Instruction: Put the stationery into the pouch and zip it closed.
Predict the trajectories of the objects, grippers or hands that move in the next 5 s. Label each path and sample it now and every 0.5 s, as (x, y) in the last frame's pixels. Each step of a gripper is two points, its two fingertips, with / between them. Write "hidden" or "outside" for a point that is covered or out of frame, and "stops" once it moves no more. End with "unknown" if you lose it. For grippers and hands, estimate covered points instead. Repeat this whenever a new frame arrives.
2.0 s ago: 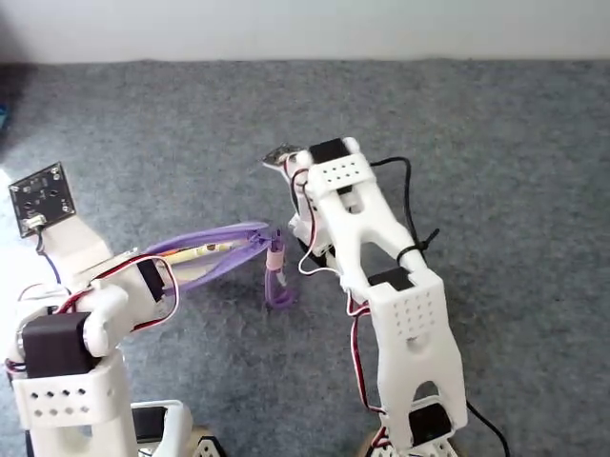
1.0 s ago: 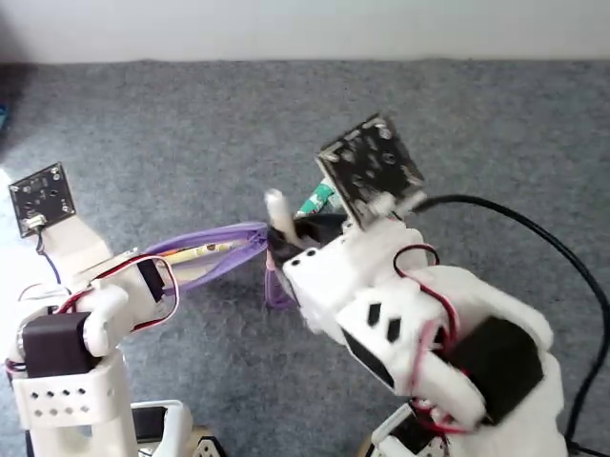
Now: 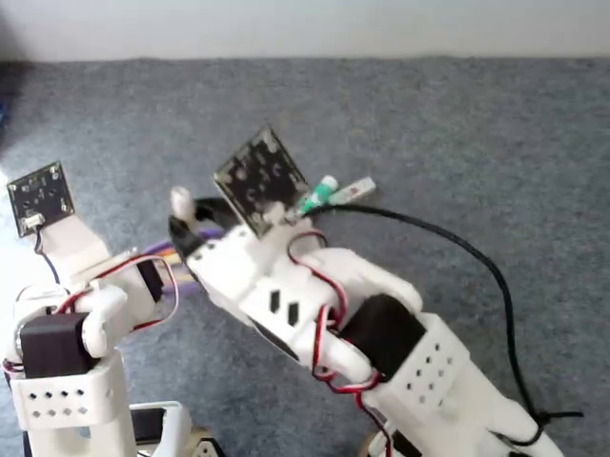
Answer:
white pastel pen: (196, 233) (197, 243) (198, 252) stops
pale rectangular eraser: (351, 194) (351, 194) (351, 194) (351, 194) (353, 196) (358, 200) (364, 204) (349, 216) (330, 231) (310, 246) (235, 225)
right gripper: (171, 218)/(194, 203) (252, 209)/(273, 200) (333, 200)/(351, 197) (348, 189)/(379, 192) (348, 185)/(387, 190) (351, 191)/(382, 194) (354, 197)/(377, 197) (337, 212)/(361, 208) (316, 231)/(342, 221) (294, 249)/(323, 234) (215, 229)/(247, 207)

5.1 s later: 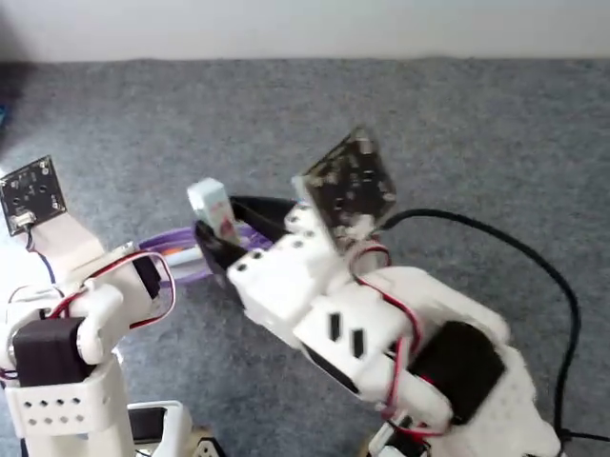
white pastel pen: (195, 253) (177, 251) stops
pale rectangular eraser: (217, 219) (177, 206) (193, 224) hidden hidden hidden hidden hidden hidden hidden hidden
green and white glue stick: hidden (314, 206) (314, 206) (314, 206) (314, 206) (314, 206) (314, 206) (312, 201) (310, 195) (291, 201) (258, 214)
right gripper: (196, 224)/(229, 199) (157, 205)/(181, 182) (173, 231)/(199, 200) (196, 232)/(207, 220) (317, 212)/(332, 203) (324, 199)/(351, 198) (310, 190)/(343, 194) (305, 184)/(334, 187) (302, 178)/(326, 180) (278, 188)/(303, 181) (238, 207)/(272, 189)

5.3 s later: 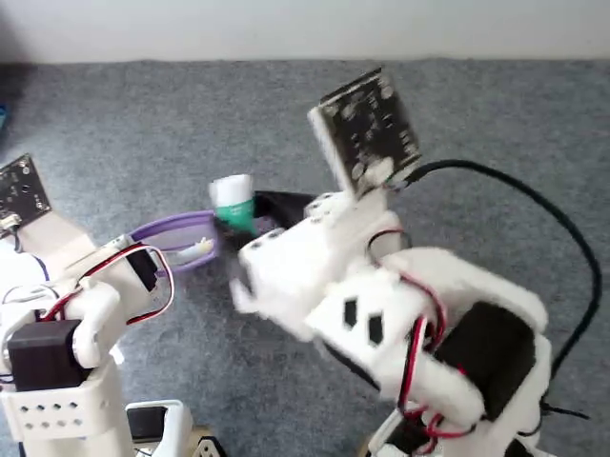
green and white glue stick: (239, 223) (176, 227) (174, 223) (177, 234) (180, 245) (183, 256) (187, 257) (193, 255) (197, 254) stops
right gripper: (214, 219)/(254, 193) (148, 229)/(180, 197) (146, 223)/(174, 188) (200, 217)/(222, 192) (254, 212)/(270, 197) (308, 207)/(317, 202) (280, 263)/(303, 248) (262, 250)/(285, 235) (259, 246)/(278, 235) (267, 253)/(284, 243) (267, 255)/(283, 243)

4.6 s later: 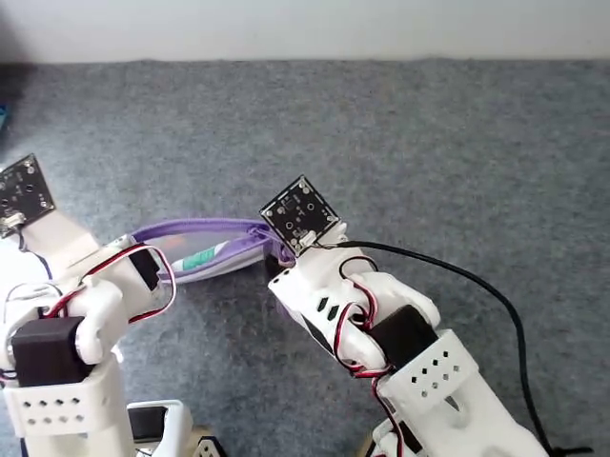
purple zippered mesh pouch: (200, 250) (199, 250) (198, 249) (201, 251) (233, 246) (283, 236) (334, 225) (350, 212) (347, 206) (348, 203) (351, 198)
green and white glue stick: (200, 257) (199, 256) (198, 257) (199, 260) (225, 255) (268, 243) (312, 230) (331, 217) (332, 210) (335, 206) (341, 200)
left gripper: (158, 271)/(151, 262) (158, 271)/(151, 262) (158, 271)/(150, 262) (157, 271)/(150, 262) (184, 256)/(163, 248) (229, 230)/(185, 225) (275, 205)/(207, 202) (308, 248)/(237, 227) (356, 292)/(287, 253) (359, 275)/(297, 227) (351, 248)/(309, 214)
right gripper: (269, 255)/(286, 245) (267, 254)/(283, 243) (264, 253)/(278, 243) (275, 265)/(287, 257) (295, 270)/(307, 261) (316, 264)/(329, 254) (336, 258)/(350, 247) (353, 244)/(366, 235) (358, 235)/(380, 215) (361, 233)/(376, 208) (361, 231)/(375, 206)

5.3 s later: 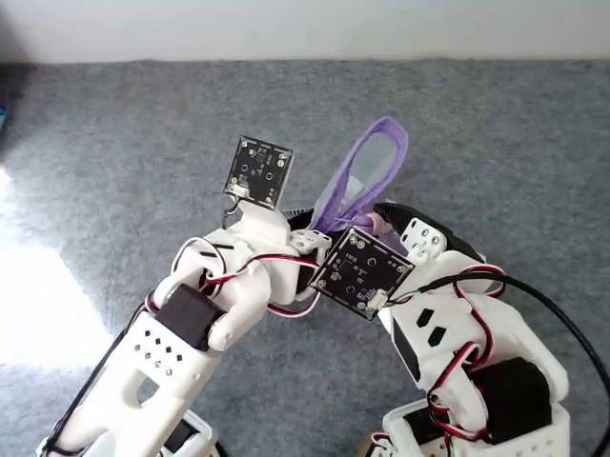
purple zippered mesh pouch: (353, 195) (335, 192) (322, 214) (308, 235) (295, 248) (278, 252) (237, 266) (212, 292) (196, 327) (193, 334) (193, 334)
white pastel pen: hidden hidden hidden hidden hidden hidden (229, 300) (220, 311) (207, 330) stops
pale rectangular eraser: hidden hidden hidden hidden hidden hidden (259, 253) (239, 268) (205, 291) (198, 296) (198, 296)
green and white glue stick: (345, 195) hidden hidden hidden (281, 275) (271, 277) (245, 281) (214, 302) (179, 334) (173, 341) (173, 341)
left gripper: (347, 233)/(317, 209) (331, 220)/(318, 218) (311, 236)/(298, 233) (292, 251)/(278, 249) (278, 261)/(264, 259) (267, 256)/(245, 256) (236, 231)/(173, 238) (191, 224)/(115, 246) (136, 229)/(66, 272) (124, 273)/(90, 288) (125, 288)/(114, 290)
right gripper: (360, 228)/(375, 205) (364, 195)/(383, 174) (377, 170)/(396, 147) (389, 145)/(408, 121) (407, 137)/(427, 112) (428, 159)/(454, 134) (432, 190)/(472, 170) (433, 224)/(468, 209) (433, 259)/(450, 249) (437, 289)/(448, 281) (436, 307)/(445, 302)

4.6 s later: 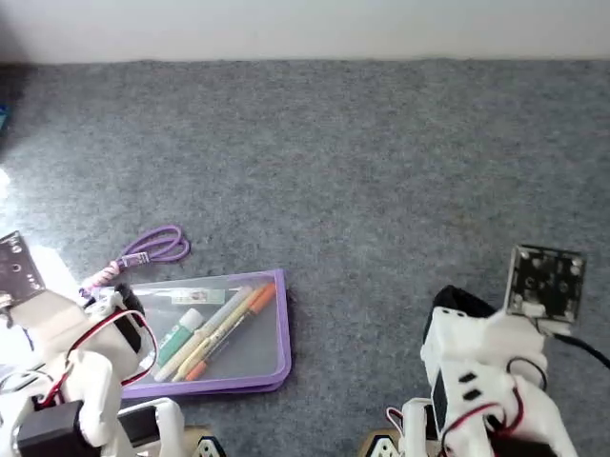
left gripper: (124, 284)/(98, 290) (126, 289)/(118, 289) (147, 300)/(140, 300) (169, 311)/(162, 310) (174, 314)/(167, 313) stops
right gripper: (438, 294)/(449, 287) (436, 310)/(444, 306) (423, 323)/(431, 319) (410, 335)/(417, 332) stops

